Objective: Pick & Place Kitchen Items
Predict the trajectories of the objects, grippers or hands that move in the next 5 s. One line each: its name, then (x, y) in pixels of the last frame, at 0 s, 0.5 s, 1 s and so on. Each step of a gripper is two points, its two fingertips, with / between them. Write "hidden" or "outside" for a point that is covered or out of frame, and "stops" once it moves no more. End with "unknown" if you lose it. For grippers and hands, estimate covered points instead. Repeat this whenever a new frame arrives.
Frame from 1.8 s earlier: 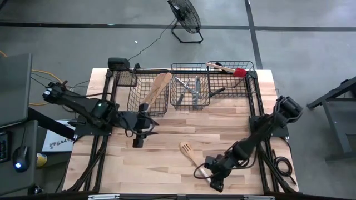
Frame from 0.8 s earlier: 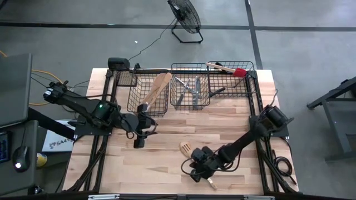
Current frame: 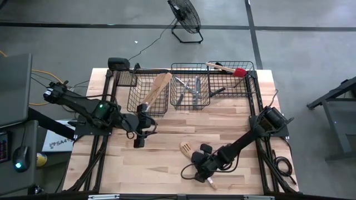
slotted wooden spoon: (197, 164) (203, 162) (209, 158) (216, 153) (220, 150) stops
robot's right gripper: (193, 164)/(193, 164) (201, 160)/(201, 160) (206, 159)/(206, 159) (215, 153)/(215, 153) (214, 155)/(214, 155) (223, 157)/(225, 155) (228, 159)/(234, 153) (228, 163)/(233, 157) (227, 164)/(233, 158) (227, 164)/(232, 159) (228, 161)/(230, 160)

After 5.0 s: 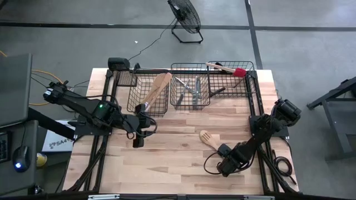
slotted wooden spoon: (219, 150) (216, 148) (204, 142) (193, 137) (189, 133) (186, 130) (185, 129) (182, 122) (178, 112) (169, 104) (159, 96)
robot's left gripper: (156, 124)/(156, 132) (156, 124)/(155, 132) (157, 124)/(157, 132) (172, 125)/(171, 133) (184, 126)/(184, 135) (188, 132)/(187, 141) (189, 132)/(188, 140) (189, 133)/(188, 138) (181, 113)/(182, 117) (160, 94)/(162, 97) (154, 87)/(156, 89)
robot's right gripper: (228, 161)/(230, 160) (225, 159)/(227, 157) (214, 153)/(215, 151) (196, 146)/(197, 144) (190, 143)/(190, 140) (188, 140)/(189, 137) (187, 140)/(188, 137) (187, 141)/(187, 138) (194, 147)/(199, 134) (196, 146)/(202, 134) (196, 147)/(201, 136)

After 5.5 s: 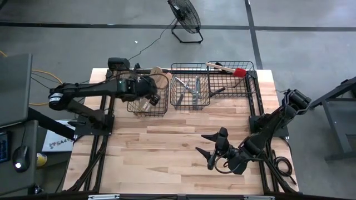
robot's left gripper: (149, 86)/(152, 87) (149, 85)/(151, 87) (151, 88)/(153, 90) (152, 90)/(154, 92) (152, 90)/(154, 92) (151, 89)/(155, 92) (156, 93)/(158, 97) (153, 93)/(156, 97) (153, 105)/(155, 109) (146, 103)/(147, 108) (140, 104)/(141, 109)
robot's right gripper: (197, 147)/(202, 136) (196, 149)/(201, 138) (196, 147)/(201, 136) (196, 147)/(200, 137) (196, 147)/(201, 137) (196, 147)/(201, 137) (195, 146)/(200, 135) (199, 141)/(204, 132) (213, 136)/(210, 126) (215, 124)/(212, 115) (218, 123)/(216, 113)

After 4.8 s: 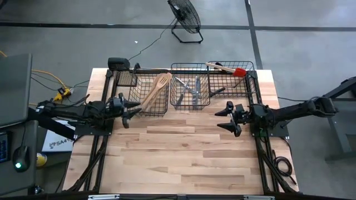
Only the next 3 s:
robot's left gripper: (141, 104)/(142, 108) (140, 105)/(141, 110) (139, 105)/(140, 110) (141, 110)/(142, 115) stops
robot's right gripper: (217, 124)/(214, 115) (222, 123)/(220, 113) stops

